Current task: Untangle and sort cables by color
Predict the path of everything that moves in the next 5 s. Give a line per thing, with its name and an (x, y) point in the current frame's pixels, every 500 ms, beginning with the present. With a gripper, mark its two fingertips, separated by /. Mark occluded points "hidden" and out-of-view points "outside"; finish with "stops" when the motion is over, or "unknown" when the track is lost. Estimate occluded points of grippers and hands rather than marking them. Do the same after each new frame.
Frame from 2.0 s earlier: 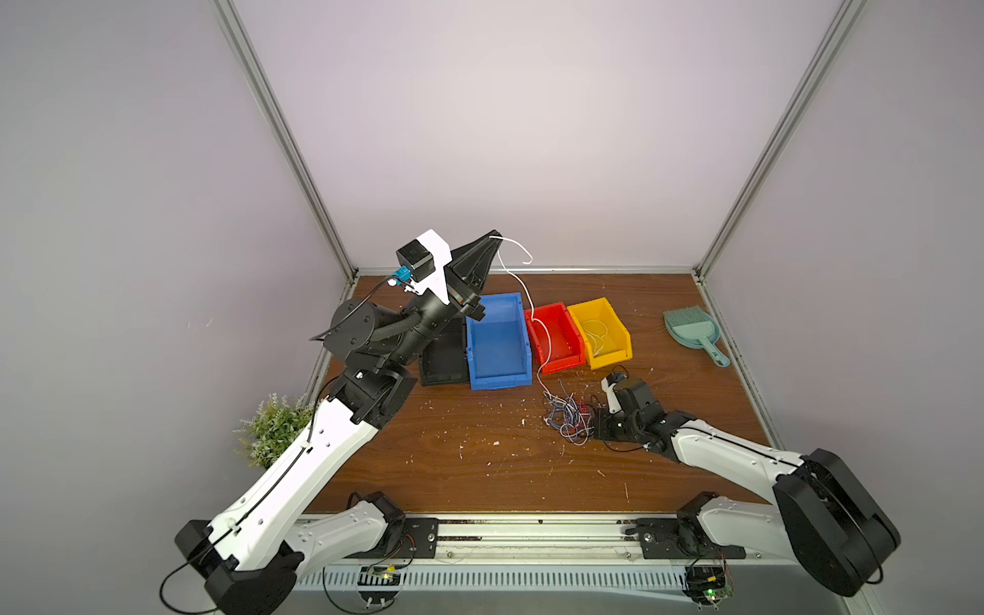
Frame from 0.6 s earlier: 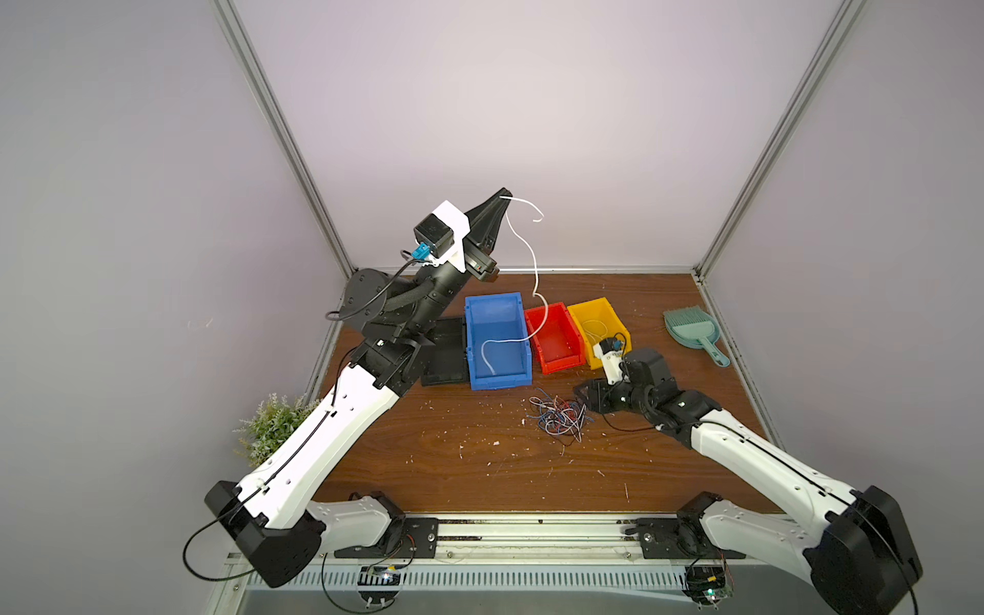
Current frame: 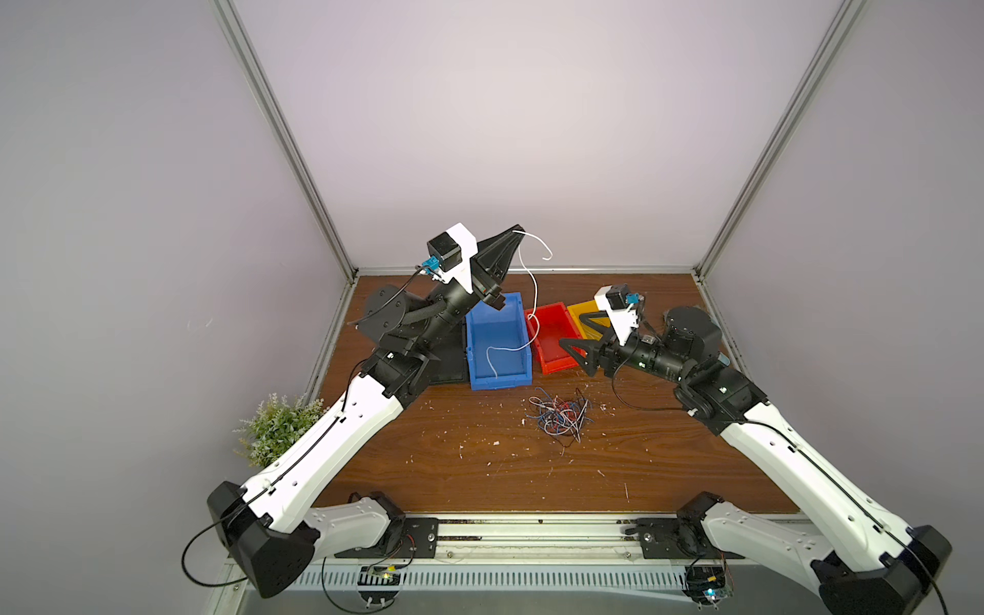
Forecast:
white cable: (534, 303) (550, 312) (575, 297) (594, 304) (598, 317) (601, 327) (603, 331) (613, 343) stops
robot's left gripper: (518, 230)/(518, 230) (523, 238)/(523, 238) (537, 260)/(537, 260) (580, 283)/(580, 283) (596, 293)/(596, 293) (594, 299)/(594, 299) (593, 306)/(593, 306) (586, 298)/(597, 309) (575, 282)/(588, 295) (535, 302)/(552, 314) (504, 332)/(523, 344)
robot's right gripper: (562, 341)/(581, 318) (537, 337)/(542, 326) (575, 294)/(575, 294) (602, 282)/(602, 282) (600, 296)/(602, 296) (595, 308)/(610, 309) (603, 300)/(619, 302) (598, 309)/(607, 311) (641, 338)/(657, 345) (640, 370)/(652, 375) (645, 367)/(645, 367)

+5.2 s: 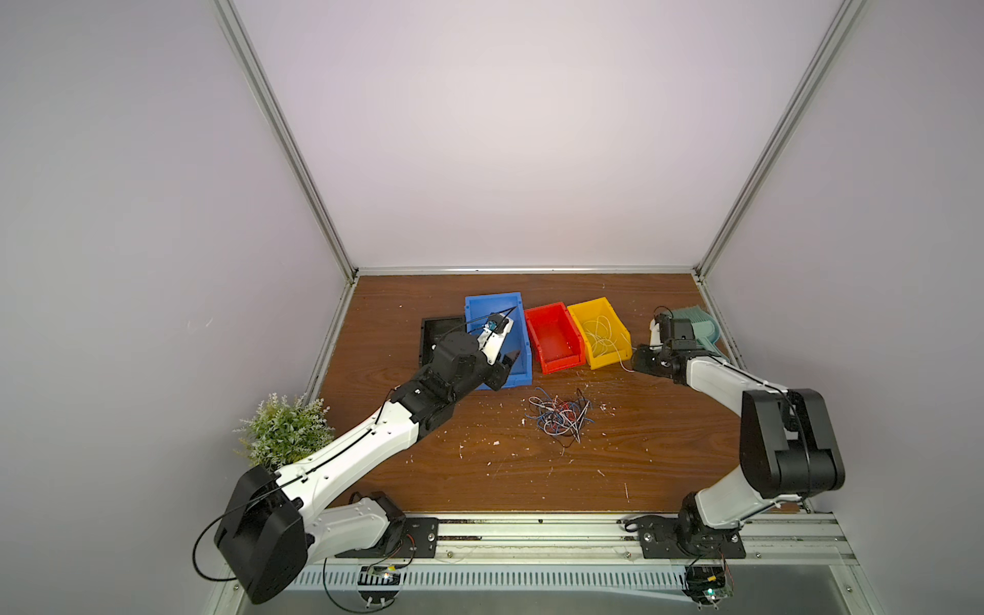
white cable: (607, 343) (603, 334) (601, 331) (600, 331) (600, 331) (606, 329) (606, 329) (606, 327) (595, 327) stops
robot's left gripper: (500, 340)/(518, 351) (501, 352)/(518, 362) (505, 363)/(521, 372) (507, 367)/(523, 375) (505, 371)/(522, 378) (506, 372)/(523, 379) (505, 372)/(522, 380) stops
robot's right gripper: (641, 359)/(641, 359) (618, 313)/(618, 313) (605, 328)/(611, 327) (606, 318)/(624, 316) (598, 316)/(611, 314) (655, 314)/(669, 322) (636, 318)/(642, 324) (634, 320)/(634, 320) (608, 315)/(608, 315) (604, 335)/(604, 335) (601, 333)/(612, 332)

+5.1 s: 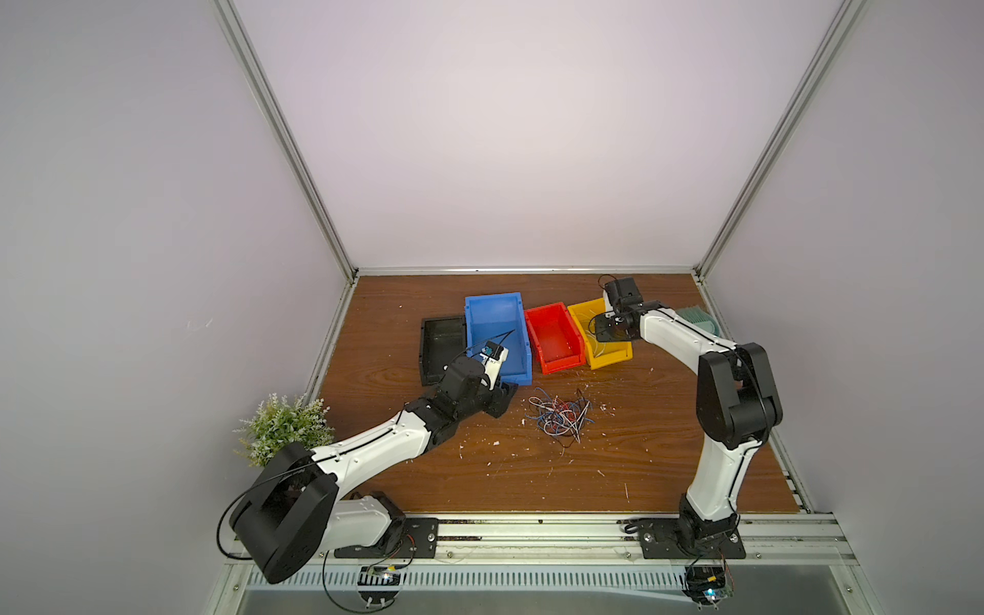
white cable: (560, 417) (560, 417) (560, 417) (560, 417) (560, 417) (560, 417) (561, 418) (563, 420) (568, 410) (576, 386) (588, 336)
tangle of colored cables: (561, 417) (561, 417) (561, 417) (561, 417) (561, 417) (561, 417) (562, 417) (563, 418) (566, 410) (570, 394) (569, 393)
robot's left gripper: (501, 378)/(517, 385) (501, 377)/(517, 385) (501, 377)/(517, 384) (501, 376)/(517, 383) (501, 379)/(517, 386) (504, 380)/(520, 387) (530, 391)/(544, 401) (544, 396)/(557, 409) (554, 400)/(566, 414) (548, 395)/(562, 408) (535, 392)/(551, 405)
robot's right gripper: (601, 331)/(615, 330) (606, 327)/(616, 327) (593, 337)/(599, 336) (594, 337)/(610, 335) (602, 319)/(623, 317) (601, 321)/(618, 319) (596, 388)/(611, 390) (575, 404)/(586, 410) (583, 403)/(583, 403) (587, 355)/(587, 355) (613, 287)/(613, 287)

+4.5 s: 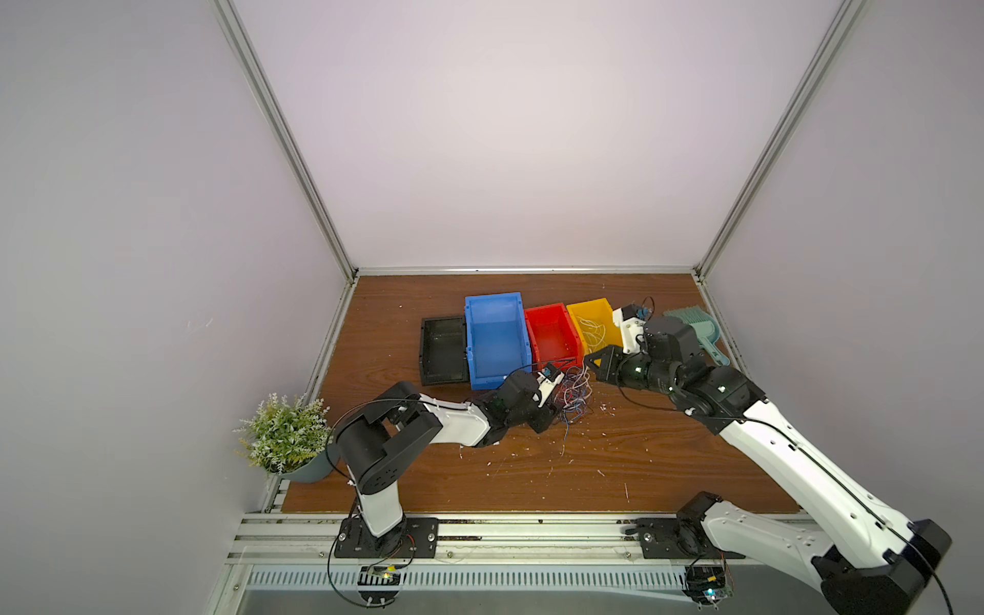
white cable: (575, 389) (587, 338) (595, 298) (565, 343) (572, 351) (584, 353) (574, 364) (568, 362) (580, 343) (687, 297) (827, 279)
tangle of colored cables: (570, 394) (567, 395) (593, 363) (565, 379) (570, 403) (581, 441) (581, 453) (571, 435) (581, 423) (575, 422) (566, 438)
robot's left gripper: (549, 396)/(563, 408) (536, 392)/(551, 405) (533, 382)/(550, 398) (534, 376)/(552, 409) (541, 388)/(556, 420) (553, 390)/(565, 423) (559, 414)/(565, 452) (550, 410)/(560, 445) (565, 426)/(565, 427) (560, 424)/(560, 424) (546, 415)/(553, 428)
robot's right gripper: (586, 359)/(586, 359) (610, 294)/(610, 294) (601, 245)/(601, 245) (574, 340)/(574, 340) (592, 308)/(592, 308) (601, 321)/(601, 321) (590, 329)/(590, 329) (587, 329)/(587, 329) (597, 309)/(597, 309) (755, 234)/(755, 234) (907, 200)/(907, 200)

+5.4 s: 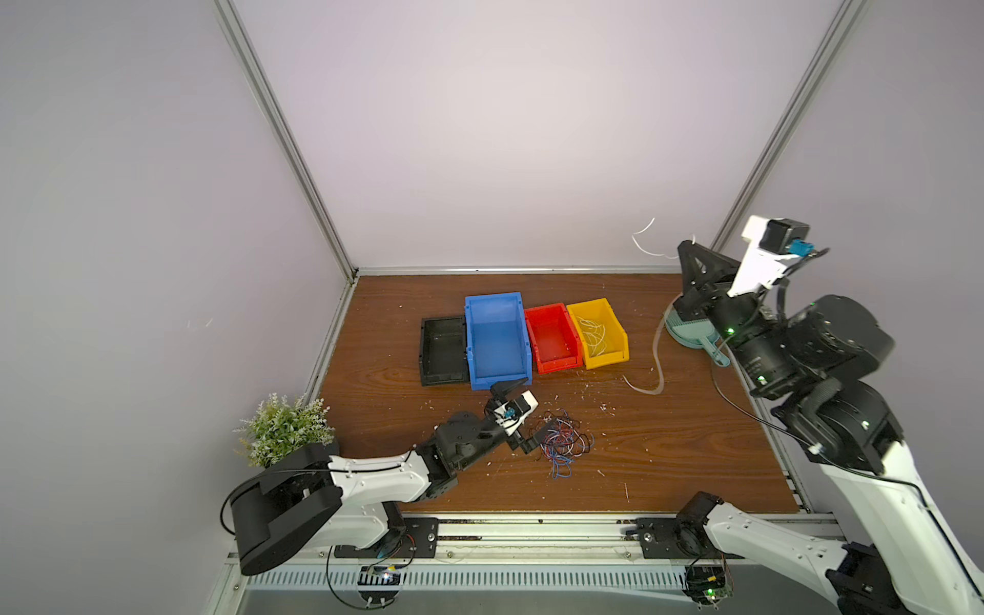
white cable: (661, 320) (628, 310) (625, 265) (622, 268) (619, 275) (618, 282) (615, 287) (621, 251) (611, 297) (600, 309) (592, 328)
robot's left gripper: (529, 381)/(555, 418) (505, 350)/(538, 375) (502, 358)/(535, 382) (503, 364)/(536, 388) (503, 364)/(535, 388) (502, 365)/(535, 389) stops
robot's right gripper: (684, 243)/(684, 243) (635, 231)/(635, 231) (647, 194)/(647, 194) (634, 216)/(634, 216) (639, 201)/(639, 201) (649, 212)/(649, 212) (631, 235)/(631, 235) (654, 182)/(654, 182) (629, 249)/(629, 249) (616, 277)/(616, 277) (602, 313)/(602, 313)

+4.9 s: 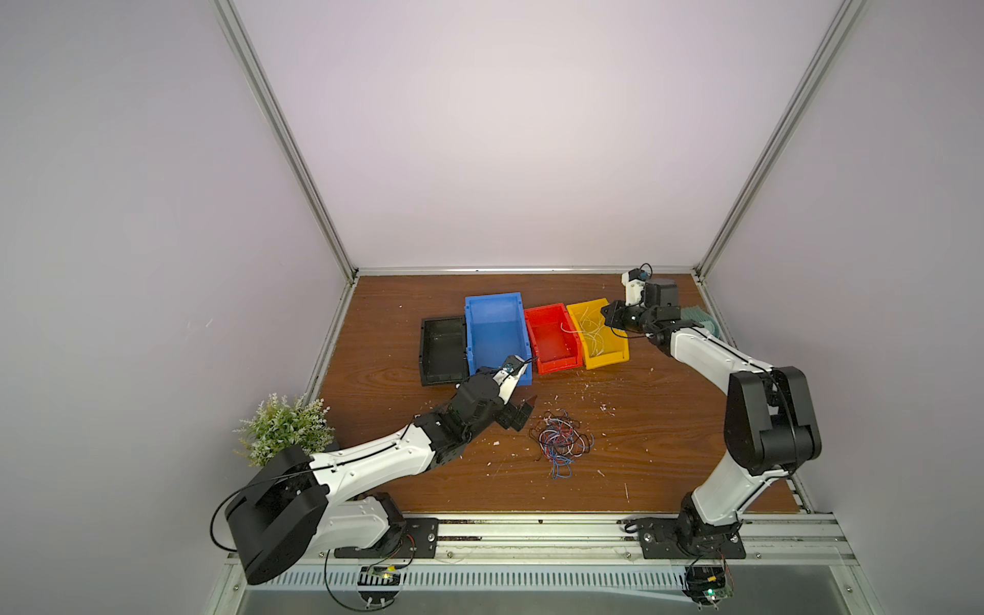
robot's right gripper: (603, 309)/(603, 309) (588, 311)/(597, 313) (587, 313)/(601, 315) (556, 321)/(573, 317) (565, 328)/(583, 322) (572, 325)/(581, 322) (577, 324)/(577, 324) (582, 322)/(582, 322) (592, 322)/(592, 322) stops

